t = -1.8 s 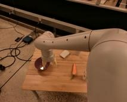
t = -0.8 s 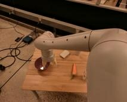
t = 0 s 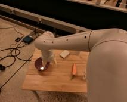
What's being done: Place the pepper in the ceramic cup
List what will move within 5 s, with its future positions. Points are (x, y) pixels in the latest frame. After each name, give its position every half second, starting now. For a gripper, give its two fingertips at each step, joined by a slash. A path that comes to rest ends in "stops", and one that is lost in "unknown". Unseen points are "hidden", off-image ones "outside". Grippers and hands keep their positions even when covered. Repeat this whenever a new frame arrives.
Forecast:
robot's right gripper: (44, 67)/(56, 66) (44, 67)/(56, 66) (44, 67)/(56, 66) (44, 67)/(56, 66) (44, 67)/(56, 66) (44, 67)/(56, 66) (44, 67)/(56, 66) (46, 68)/(58, 67) (51, 72)/(63, 72) (58, 75)/(70, 76) (61, 72)/(73, 72)

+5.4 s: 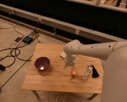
orange pepper: (74, 70) (74, 70) (74, 70) (74, 70) (74, 70) (74, 70) (74, 70) (74, 70) (74, 70) (75, 70) (75, 67)
robot's right gripper: (64, 71)/(75, 71) (65, 74)/(76, 74) (68, 75)/(79, 76) (70, 75)/(80, 76) (70, 73)/(81, 73) (70, 71)/(80, 72) (70, 70)/(80, 71) (70, 69)/(80, 70) (72, 68)/(76, 69) (74, 68)/(75, 68) (75, 65)/(76, 65)

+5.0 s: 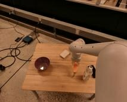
orange pepper: (75, 67) (78, 64) (81, 60) (84, 56) (85, 55) (86, 54) (86, 52) (86, 51) (85, 51) (82, 51) (80, 50)
robot's right gripper: (75, 65)/(76, 65) (78, 61)/(79, 61) (82, 56)/(83, 56) (85, 52)/(86, 52) (85, 52)/(86, 52) (86, 50)/(87, 50) (86, 47)/(87, 47) (86, 47)/(87, 47) (81, 47)/(82, 47) (83, 48)/(84, 48) (80, 48)/(81, 48)

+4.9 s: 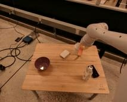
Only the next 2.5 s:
orange pepper: (80, 51) (80, 48) (80, 47) (80, 46) (77, 43) (72, 39)
robot's right gripper: (81, 49)/(81, 49) (81, 46)/(82, 46) (81, 47)/(81, 47) (81, 47)/(81, 47) (76, 46)/(77, 47) (72, 43)/(72, 43)

